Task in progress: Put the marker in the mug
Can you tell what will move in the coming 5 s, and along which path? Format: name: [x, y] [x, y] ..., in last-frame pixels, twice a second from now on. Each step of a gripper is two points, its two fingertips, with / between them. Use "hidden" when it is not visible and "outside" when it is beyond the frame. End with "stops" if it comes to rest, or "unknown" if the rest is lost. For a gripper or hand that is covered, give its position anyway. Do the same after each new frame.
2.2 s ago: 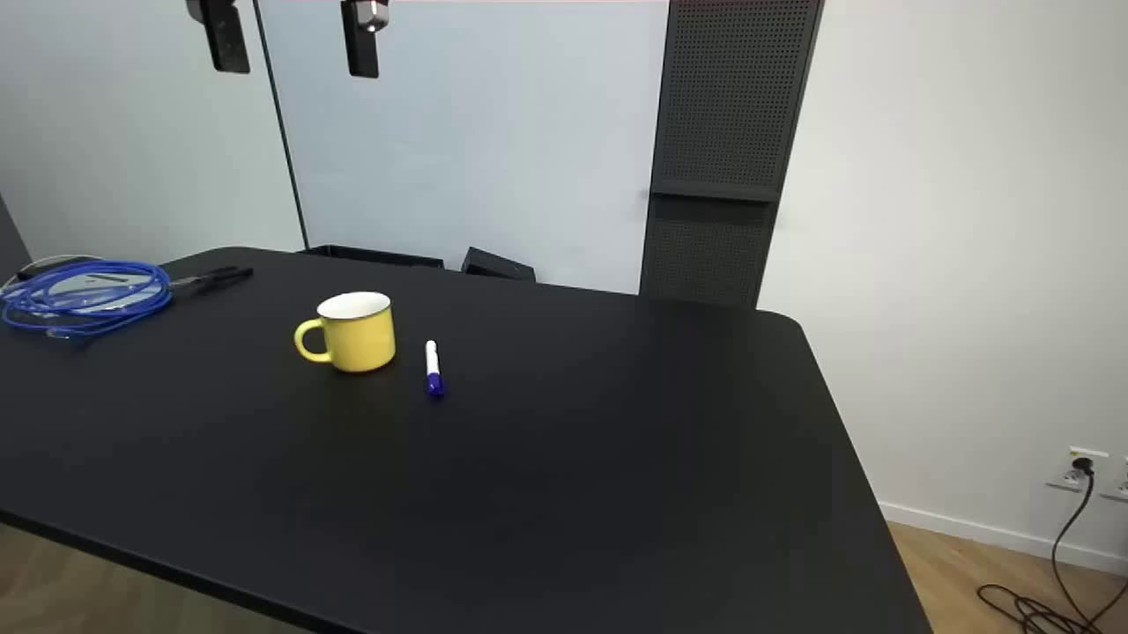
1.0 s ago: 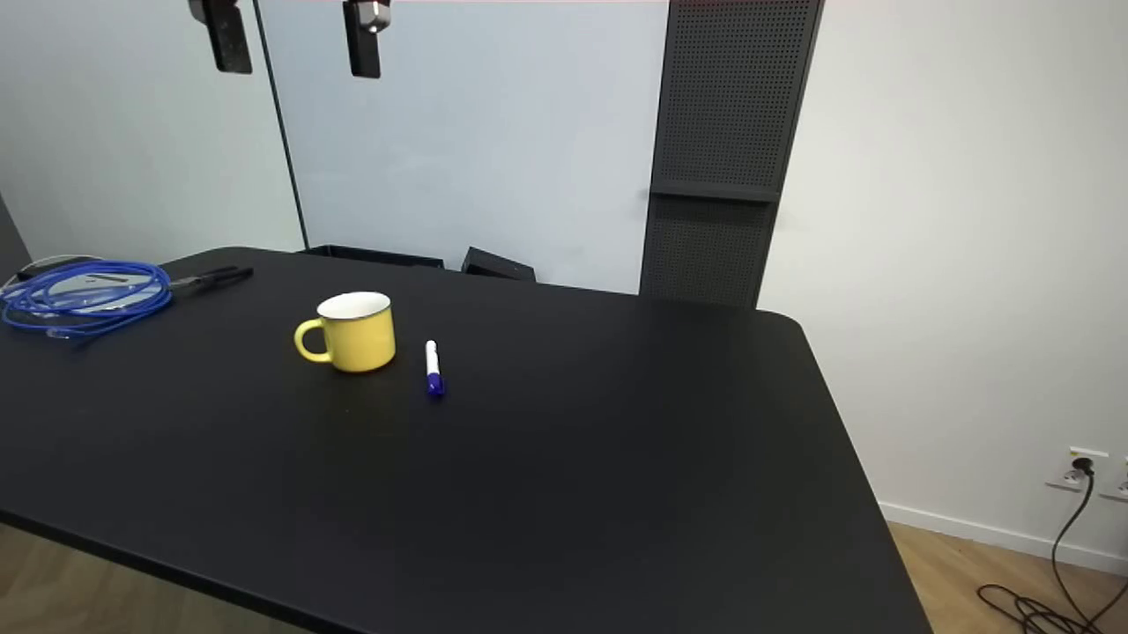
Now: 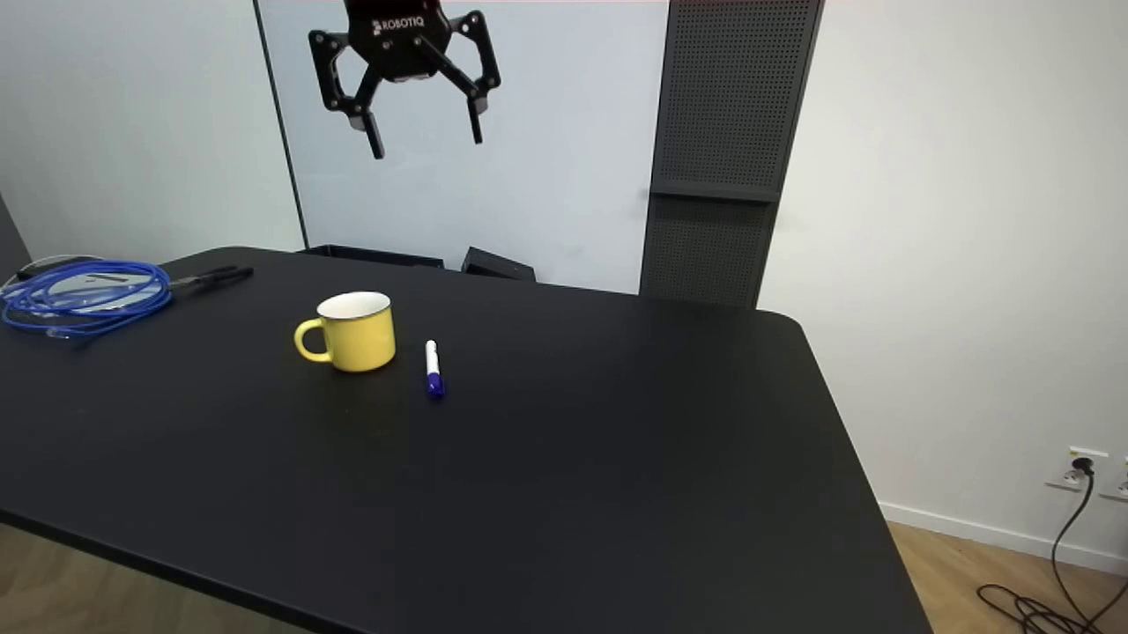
gripper: [474, 145]/[385, 158] [469, 173]/[384, 186] [468, 215]/[390, 224] [464, 285]/[393, 293] [461, 327]/[392, 336] [456, 344]/[386, 354] [454, 356]/[384, 367] [446, 378]/[391, 386] [434, 380]/[416, 383] [439, 375]/[427, 377] [457, 362]/[410, 370]

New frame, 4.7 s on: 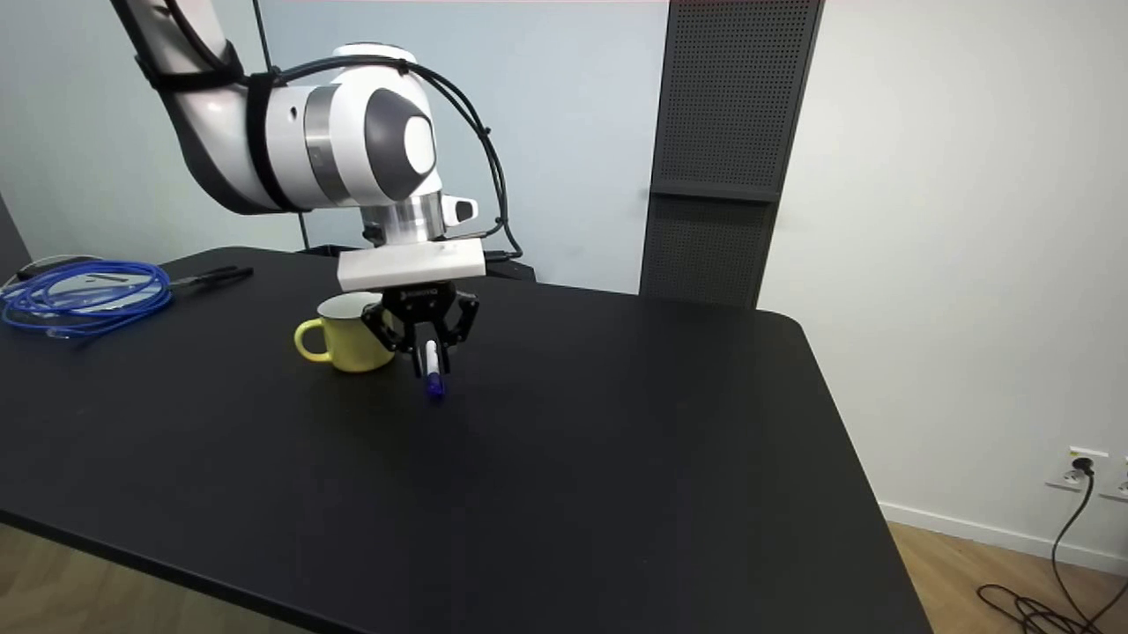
white marker with blue cap: [434, 368] [434, 368] [434, 368] [434, 368] [437, 366] [432, 347] [411, 295] [390, 243] [376, 227] [366, 242] [356, 258]
gripper: [445, 370]/[421, 373] [463, 360]/[404, 369] [469, 363]/[401, 373] [463, 378]/[411, 386] [448, 384]/[431, 387] [449, 367]/[434, 369] [450, 287]/[434, 290] [409, 222]/[391, 226] [386, 234]/[367, 238] [387, 253]/[369, 256] [372, 261]/[353, 264]

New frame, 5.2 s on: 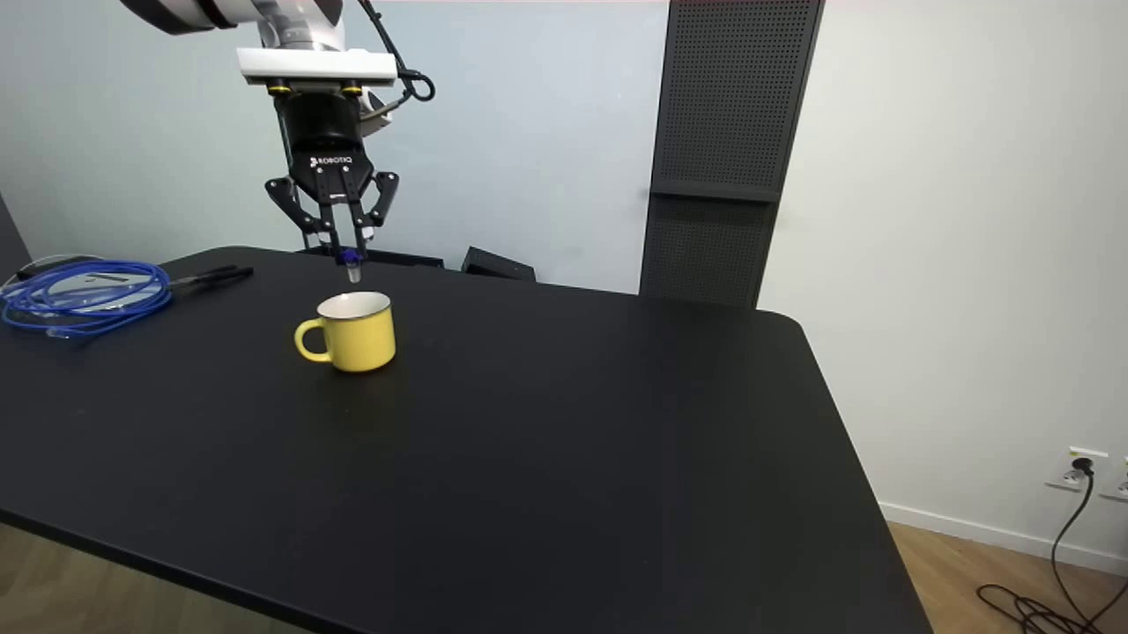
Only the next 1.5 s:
white marker with blue cap: [352, 264] [353, 273] [354, 282] [360, 318]
gripper: [362, 266]/[343, 268] [359, 269]/[342, 271] [365, 277]/[347, 280] [384, 277]/[327, 284]

